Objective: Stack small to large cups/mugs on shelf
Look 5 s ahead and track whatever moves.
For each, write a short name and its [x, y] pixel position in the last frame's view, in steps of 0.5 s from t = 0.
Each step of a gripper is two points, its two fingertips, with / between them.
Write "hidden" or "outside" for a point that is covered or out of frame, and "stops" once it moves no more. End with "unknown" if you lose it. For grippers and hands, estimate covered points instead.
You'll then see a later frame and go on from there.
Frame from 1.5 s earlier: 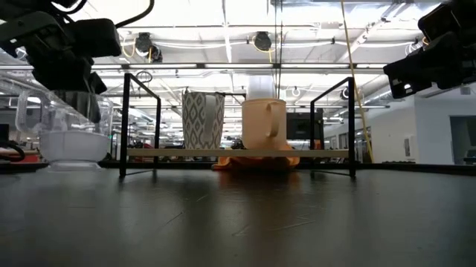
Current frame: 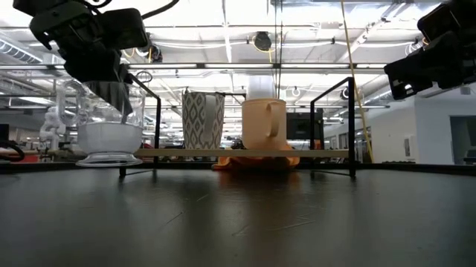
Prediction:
clear glass mug with white base: [108, 123] [122, 132] [136, 142] [163, 144] [155, 144] stops
left gripper: [126, 115]/[131, 112] [141, 122]/[144, 119] [155, 128]/[157, 126] [174, 129]/[177, 127] [175, 129]/[177, 125] [161, 85]/[163, 80] [147, 44]/[148, 41] [140, 65]/[142, 61] [133, 87]/[135, 82] [128, 100]/[132, 95] [128, 101]/[131, 97]
right gripper: [385, 69]/[395, 99] [385, 70]/[395, 100] [385, 72]/[396, 101] [385, 73]/[396, 102] [385, 73]/[396, 102] [385, 73]/[396, 102] [379, 71]/[392, 99] [354, 60]/[373, 85] [328, 49]/[355, 70] [299, 44]/[326, 63] [262, 47]/[280, 67]

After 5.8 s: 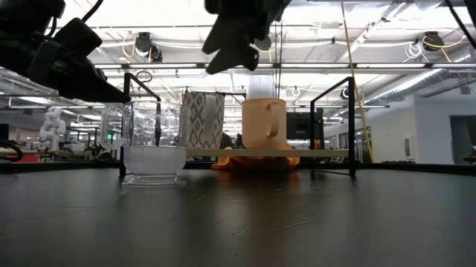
clear glass mug with white base: [152, 144] [149, 144] [147, 144] [144, 144] [144, 143] [158, 138] [182, 111] [207, 73] [258, 76] [297, 91] [319, 98]
right gripper: [204, 51]/[208, 73] [192, 69]/[200, 90] [180, 86]/[192, 107] [168, 104]/[184, 124] [165, 112]/[176, 128] [169, 117]/[175, 123] [182, 98]/[187, 99] [199, 60]/[203, 63] [248, 61]/[252, 65] [285, 75]/[289, 80] [305, 81]/[309, 85]

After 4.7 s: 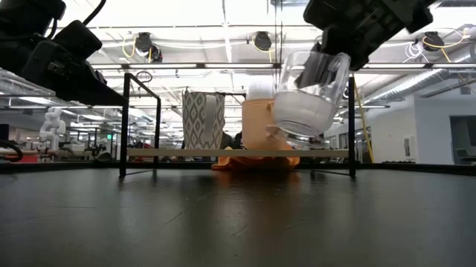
clear glass mug with white base: [309, 99] [326, 97] [327, 104] [318, 113] [310, 121] [305, 125] [302, 127] [302, 127] [304, 127] stops
right gripper: [295, 83]/[300, 88] [312, 80]/[315, 83] [313, 86]/[316, 88] [305, 95]/[308, 97] [298, 105]/[301, 107] [296, 112]/[299, 114] [293, 114]/[296, 116] [292, 117]/[296, 118] [293, 116]/[298, 116] [293, 106]/[297, 107] [292, 97]/[296, 98]

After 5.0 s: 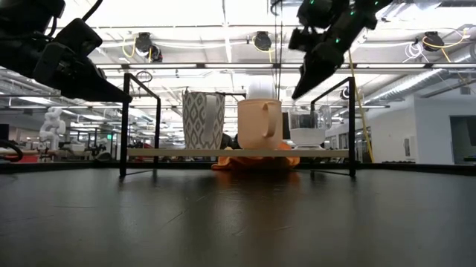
left gripper: [129, 102]/[133, 98] [121, 91]/[124, 87] [112, 80]/[115, 76] [111, 75]/[114, 71] [114, 74]/[117, 71] [117, 74]/[121, 70] stops
right gripper: [292, 97]/[296, 98] [314, 72]/[327, 81] [336, 48]/[359, 63] [351, 46]/[375, 66] [360, 60]/[380, 82] [370, 74]/[386, 98] [374, 78]/[388, 103] [374, 75]/[387, 102] [374, 71]/[386, 99] [374, 68]/[385, 98] [373, 66]/[385, 97]

